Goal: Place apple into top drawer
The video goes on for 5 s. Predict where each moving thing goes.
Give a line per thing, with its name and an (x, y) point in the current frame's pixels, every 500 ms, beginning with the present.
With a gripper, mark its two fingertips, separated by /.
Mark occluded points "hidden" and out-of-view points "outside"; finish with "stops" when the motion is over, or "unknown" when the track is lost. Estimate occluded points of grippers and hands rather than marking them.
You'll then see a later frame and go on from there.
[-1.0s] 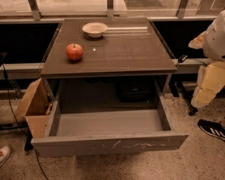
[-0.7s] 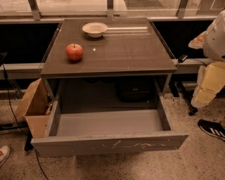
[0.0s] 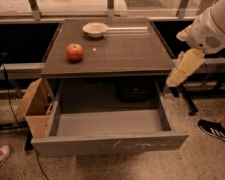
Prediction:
robot gripper with yellow fingers: (170, 84)/(178, 37) (156, 73)/(169, 32) (149, 68)/(165, 30) (121, 61)/(138, 29) (97, 60)/(115, 33) (85, 61)/(101, 35) (75, 60)/(90, 38) (67, 59)/(82, 39) (64, 60)/(79, 41) (66, 59)/(76, 45) (70, 56)/(77, 45)

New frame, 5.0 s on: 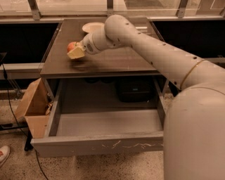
red apple: (76, 50) (85, 49) (95, 62) (100, 74) (99, 77) (92, 90) (84, 101) (83, 104) (81, 108) (80, 108) (78, 108)
robot gripper with yellow fingers: (70, 56)/(77, 45) (78, 56)/(87, 43) (89, 69)/(98, 56) (94, 81)/(102, 67) (92, 84)/(101, 70) (86, 98)/(95, 83) (79, 109)/(87, 94) (77, 112)/(85, 98) (75, 115)/(84, 102) (74, 115)/(82, 102) (72, 114)/(81, 101)

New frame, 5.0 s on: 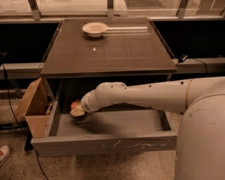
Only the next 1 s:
robot gripper with yellow fingers: (72, 114)/(81, 101) (69, 119)/(82, 98) (71, 120)/(86, 97)

